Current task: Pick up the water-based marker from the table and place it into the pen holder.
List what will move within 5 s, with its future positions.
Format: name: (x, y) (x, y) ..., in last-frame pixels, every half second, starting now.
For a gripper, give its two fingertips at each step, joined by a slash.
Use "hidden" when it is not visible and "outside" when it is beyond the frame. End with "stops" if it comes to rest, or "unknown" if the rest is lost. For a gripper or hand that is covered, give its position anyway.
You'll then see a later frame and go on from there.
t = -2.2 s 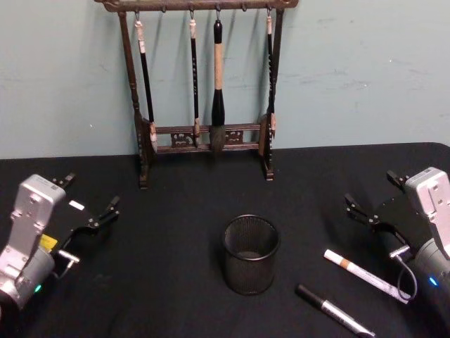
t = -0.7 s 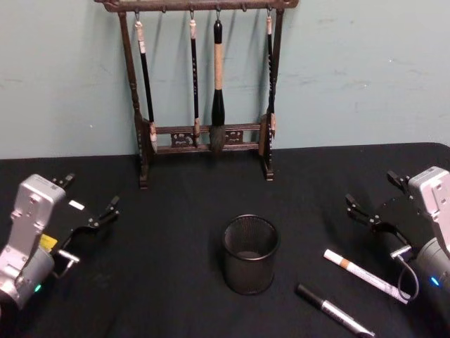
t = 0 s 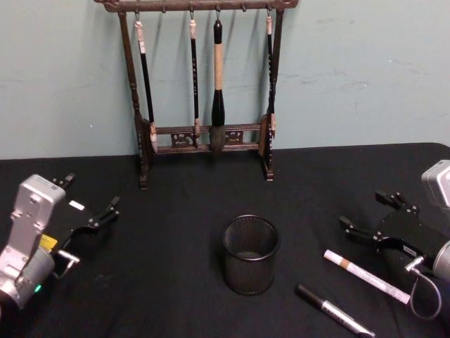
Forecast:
right gripper: (341, 220)/(377, 195) (343, 253)/(375, 226) (346, 277)/(375, 246) (345, 290)/(372, 257) (337, 286)/(366, 254) (336, 287)/(363, 254) (334, 288)/(360, 255) (332, 290)/(357, 256) (331, 294)/(355, 259) (332, 293)/(357, 259) (334, 290)/(359, 257)

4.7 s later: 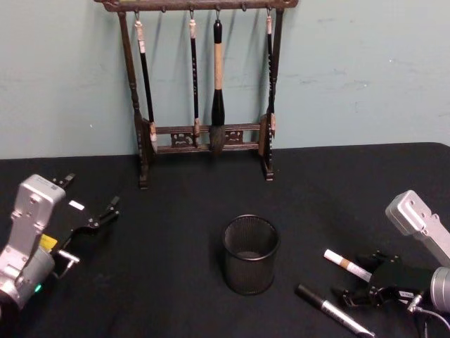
white marker with orange band: (367, 276) (367, 276) (367, 276) (367, 276) (366, 278) (364, 281) (364, 281) (361, 252) (347, 205) (308, 176) (264, 186)
right gripper: (333, 292)/(358, 258) (334, 289)/(360, 256) (334, 288)/(359, 254) (337, 283)/(354, 258) (341, 277)/(352, 263) (346, 273)/(352, 265) (346, 273)/(352, 265) (344, 244)/(352, 236) (333, 196)/(342, 187) (295, 168)/(304, 158) (252, 178)/(260, 168)

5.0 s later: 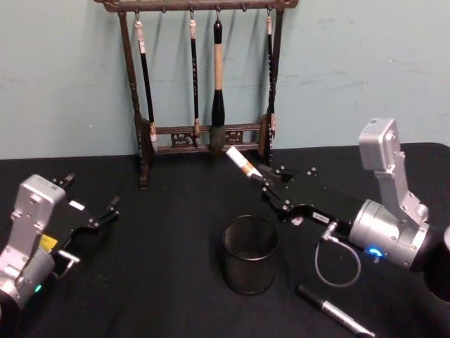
white marker with orange band: (264, 186) (245, 195) (238, 202) (233, 207) (233, 213) (235, 215) (242, 240) stops
right gripper: (252, 178)/(260, 168) (233, 188)/(241, 178) (225, 194)/(233, 184) (221, 199)/(229, 189) (221, 204)/(229, 195) (222, 207)/(230, 199) (216, 213)/(233, 191) (226, 209)/(249, 179) (250, 209)/(279, 176) (289, 225)/(318, 193) (299, 260)/(327, 227)

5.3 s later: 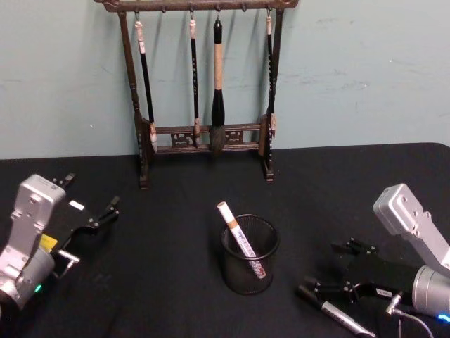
silver marker with black cap: (336, 313) (336, 313) (336, 313) (336, 313) (336, 313) (336, 313) (336, 313) (334, 311) (334, 287) (333, 263) (312, 234)
right gripper: (304, 281)/(333, 246) (302, 305)/(331, 266) (301, 318)/(329, 277) (300, 321)/(327, 281) (300, 323)/(327, 283) (301, 321)/(325, 285) (307, 310)/(319, 290) (312, 299)/(318, 290) (313, 274)/(320, 264) (313, 249)/(321, 238) (293, 221)/(302, 210)

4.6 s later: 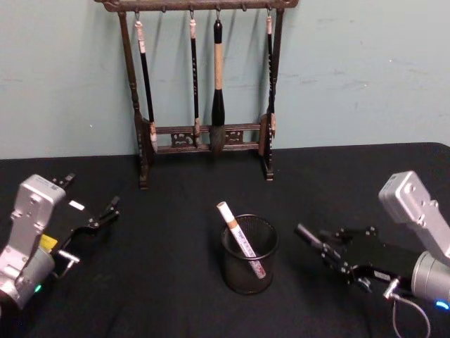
white marker with orange band: (242, 240) (242, 240) (242, 240) (242, 240) (242, 240) (242, 241) (243, 243) (241, 245) (240, 250) stops
silver marker with black cap: (333, 258) (307, 229) (280, 199) (250, 197) (239, 204) (234, 209) (237, 213) (240, 225) (245, 242) stops
right gripper: (313, 244)/(321, 233) (288, 215)/(297, 204) (264, 186)/(273, 175) (235, 184)/(244, 172) (224, 191)/(233, 179) (219, 196)/(228, 184) (222, 199)/(231, 188) (219, 201)/(233, 186) (212, 209)/(238, 179) (231, 193)/(261, 161) (297, 184)/(334, 161)

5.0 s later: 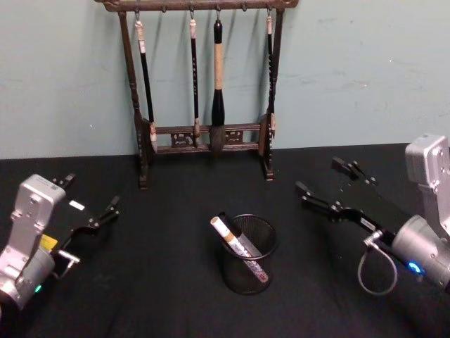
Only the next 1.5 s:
right gripper: (297, 184)/(334, 161) (305, 196)/(343, 174) (313, 208)/(351, 188) (318, 215)/(356, 196)

